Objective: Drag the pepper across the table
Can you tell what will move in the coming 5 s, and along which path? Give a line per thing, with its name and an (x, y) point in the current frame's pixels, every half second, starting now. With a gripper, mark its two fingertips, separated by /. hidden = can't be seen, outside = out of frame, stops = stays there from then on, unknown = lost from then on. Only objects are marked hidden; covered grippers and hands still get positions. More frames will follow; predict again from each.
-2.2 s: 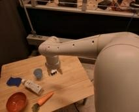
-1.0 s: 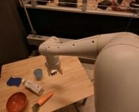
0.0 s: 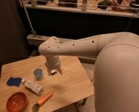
robot's right gripper: (49, 74)/(62, 72) (41, 80)/(54, 75) (37, 90)/(49, 80) (37, 97)/(47, 85) (37, 92)/(49, 83) (36, 94)/(48, 85) (39, 101)/(48, 90) (44, 100)/(51, 87) (44, 100)/(51, 87) (46, 103)/(47, 88) (47, 105)/(43, 92)

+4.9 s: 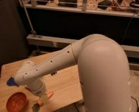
robot's right gripper: (47, 105)/(44, 92) (44, 105)/(40, 92) (42, 106)/(34, 94) (44, 108)/(35, 98) (45, 108)/(36, 99) (45, 108)/(36, 99) (45, 107)/(36, 98) (45, 105)/(36, 96) (44, 107)/(36, 99) (43, 107)/(36, 100) (41, 104)/(38, 102)

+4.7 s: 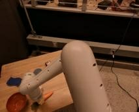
orange toy carrot: (42, 101) (42, 104) (42, 107) (42, 110) hidden hidden hidden hidden hidden hidden hidden
robot's right gripper: (42, 105)/(37, 101) (41, 104)/(38, 102) (41, 106)/(37, 103) outside outside outside outside outside outside outside outside

